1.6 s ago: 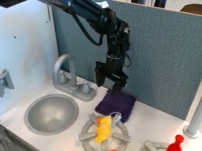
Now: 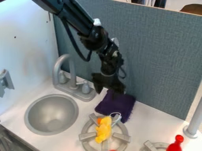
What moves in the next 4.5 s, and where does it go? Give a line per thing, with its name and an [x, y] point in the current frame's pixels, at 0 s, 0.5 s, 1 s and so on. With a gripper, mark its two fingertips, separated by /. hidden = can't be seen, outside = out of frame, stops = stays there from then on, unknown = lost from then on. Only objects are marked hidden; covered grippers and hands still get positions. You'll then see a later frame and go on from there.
dark purple cloth: [116, 105] [116, 105] [116, 105] [118, 106] [122, 108] [138, 116] [144, 120] stops
black robot gripper: [98, 93]/[114, 100] [98, 96]/[113, 102] [97, 101]/[113, 107] [100, 105]/[116, 111] [104, 109]/[120, 115] [120, 112]/[136, 120] [125, 116]/[141, 126] [119, 115]/[135, 126] [110, 111]/[125, 124] [103, 107]/[116, 122]

